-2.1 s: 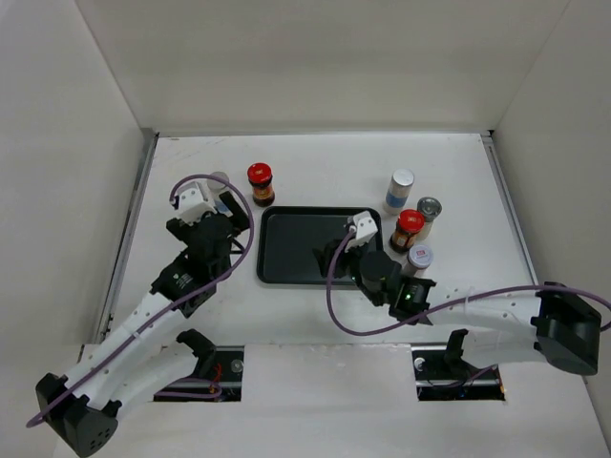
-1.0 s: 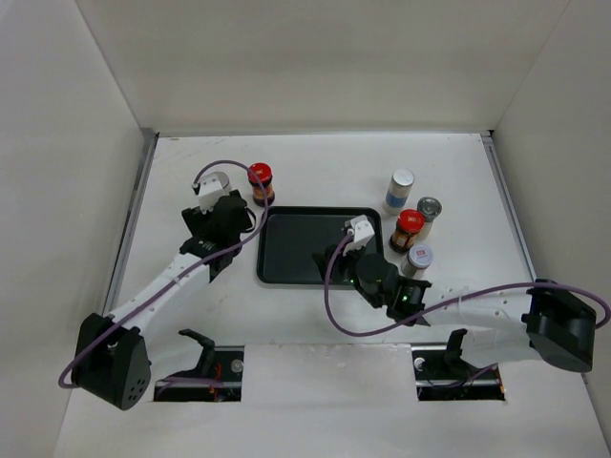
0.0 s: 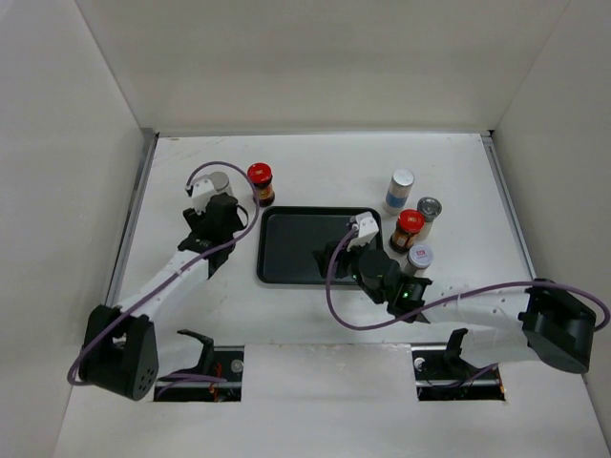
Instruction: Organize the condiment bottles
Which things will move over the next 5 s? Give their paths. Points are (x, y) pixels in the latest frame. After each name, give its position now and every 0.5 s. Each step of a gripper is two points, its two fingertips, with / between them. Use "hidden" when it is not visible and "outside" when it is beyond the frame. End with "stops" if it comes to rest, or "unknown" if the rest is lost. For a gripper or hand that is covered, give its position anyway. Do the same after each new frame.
blue-label shaker with silver lid: (221, 193) (221, 193) (221, 193) hidden (221, 193) (221, 193) (224, 187) (256, 180) (307, 181) (310, 204) (308, 209)
robot's left gripper: (208, 225)/(228, 216) (258, 202)/(279, 198) (267, 206)/(288, 203) (249, 186)/(280, 177) (203, 177)/(231, 163) (207, 181)/(227, 170) (205, 187)/(223, 178) (244, 149)/(265, 142) (297, 157)/(318, 154) (298, 185)/(318, 184) (294, 187)/(320, 185)
robot's right gripper: (314, 250)/(335, 242) (322, 245)/(345, 239) (324, 242)/(347, 236) (324, 242)/(347, 237) (323, 244)/(347, 238) (323, 244)/(347, 238) (324, 243)/(348, 237) (334, 236)/(357, 233) (342, 233)/(365, 231) (347, 231)/(371, 230) (346, 232)/(371, 231)

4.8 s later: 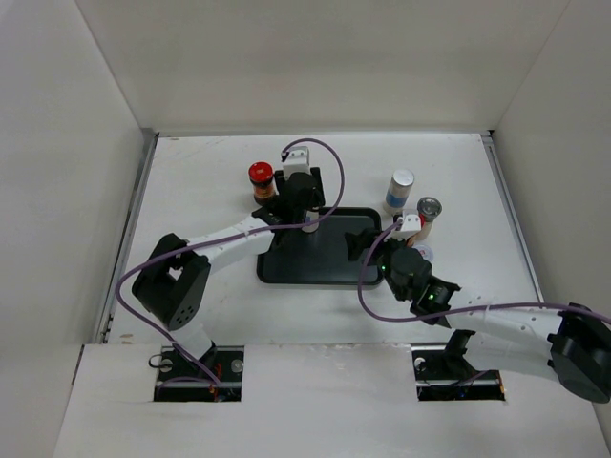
red-lidded sauce jar: (262, 184) (262, 184) (262, 184) (262, 184) hidden hidden (283, 243) stops
robot's left gripper: (297, 188)/(317, 186) (293, 184)/(325, 183) (243, 163)/(275, 155) (246, 181)/(275, 175) (241, 184)/(264, 180) (225, 216)/(252, 211) (263, 236)/(289, 236) (268, 235)/(299, 235) (253, 213)/(286, 207) (229, 220)/(246, 213) (225, 221)/(245, 212)
robot's right gripper: (346, 232)/(371, 231) (346, 232)/(370, 231) (345, 234)/(370, 232) (342, 237)/(368, 235) (341, 238)/(367, 236) (345, 237)/(364, 236) (349, 231)/(369, 230) (371, 228)/(376, 228) (392, 203)/(423, 211) (394, 216)/(426, 223) (399, 216)/(423, 222)

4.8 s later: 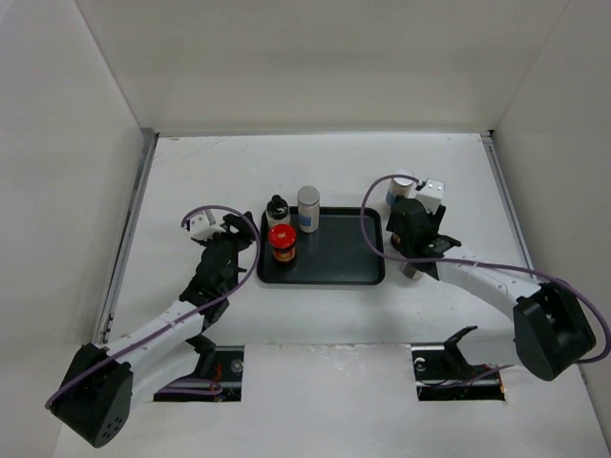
red-lidded sauce jar: (407, 231) (369, 238) (334, 243) (316, 245) stops
blue-label shaker with silver lid: (398, 192) (398, 192) (398, 192) (398, 192) (398, 192) (398, 192) (398, 192) (360, 196) (342, 208) (335, 216) (335, 216)
robot's right gripper: (399, 216)/(423, 222) (388, 207)/(415, 211) (314, 238)/(338, 232) (298, 236)/(327, 228) (380, 174)/(396, 177) (388, 169)/(416, 173) (391, 175)/(411, 178) (356, 177)/(378, 177) (327, 203)/(347, 199) (341, 181)/(373, 180) (412, 188)/(444, 198)

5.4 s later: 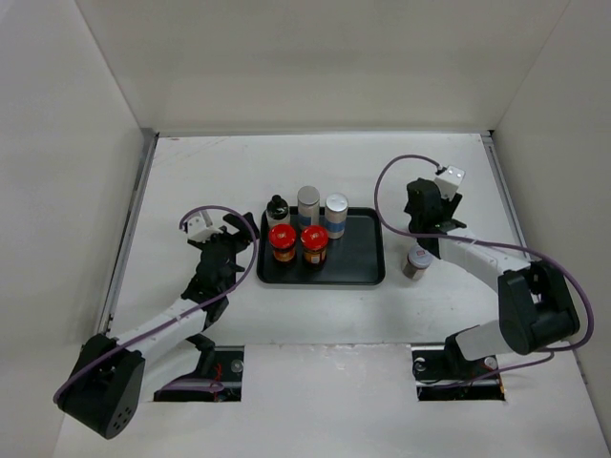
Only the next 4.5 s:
grinder with dark clear cap: hidden (382, 220) (369, 220) stops
small white-lidded jar: (416, 261) (416, 261) (416, 261) hidden (416, 261) hidden hidden hidden (352, 254) (352, 254)
robot's left gripper: (224, 225)/(249, 213) (224, 225)/(249, 212) (224, 225)/(249, 212) (224, 225)/(249, 212) (223, 224)/(248, 211) (223, 224)/(248, 211) (222, 227)/(250, 212) (211, 230)/(238, 212) (208, 234)/(236, 215) (205, 217)/(235, 196)
robot's right gripper: (420, 201)/(441, 210) (378, 202)/(401, 206) (361, 205)/(383, 207) (357, 200)/(388, 203) (408, 231)/(440, 242) (408, 252)/(430, 260) (394, 244)/(419, 248) (347, 249)/(371, 247) (335, 242)/(365, 239) (393, 204)/(421, 215)

